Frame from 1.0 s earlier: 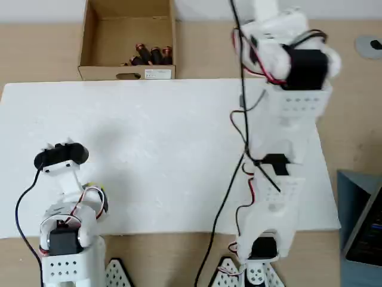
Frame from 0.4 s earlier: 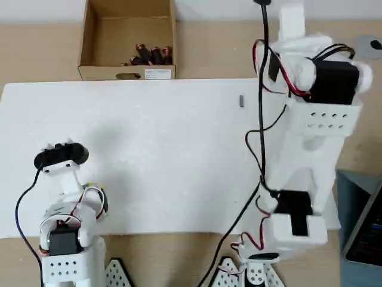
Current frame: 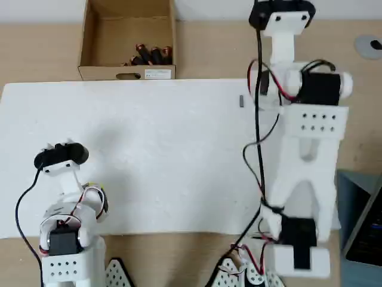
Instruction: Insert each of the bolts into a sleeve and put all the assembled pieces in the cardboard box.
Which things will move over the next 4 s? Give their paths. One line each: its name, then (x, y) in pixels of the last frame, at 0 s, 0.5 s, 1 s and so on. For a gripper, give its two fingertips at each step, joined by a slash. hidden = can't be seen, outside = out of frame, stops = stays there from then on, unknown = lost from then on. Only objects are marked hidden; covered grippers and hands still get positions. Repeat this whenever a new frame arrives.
right gripper: (283, 44)/(272, 44) (276, 74)/(265, 75) (268, 101)/(257, 102) (263, 119)/(252, 120) (262, 125)/(251, 127) (260, 132)/(250, 134) (260, 136)/(249, 138) stops

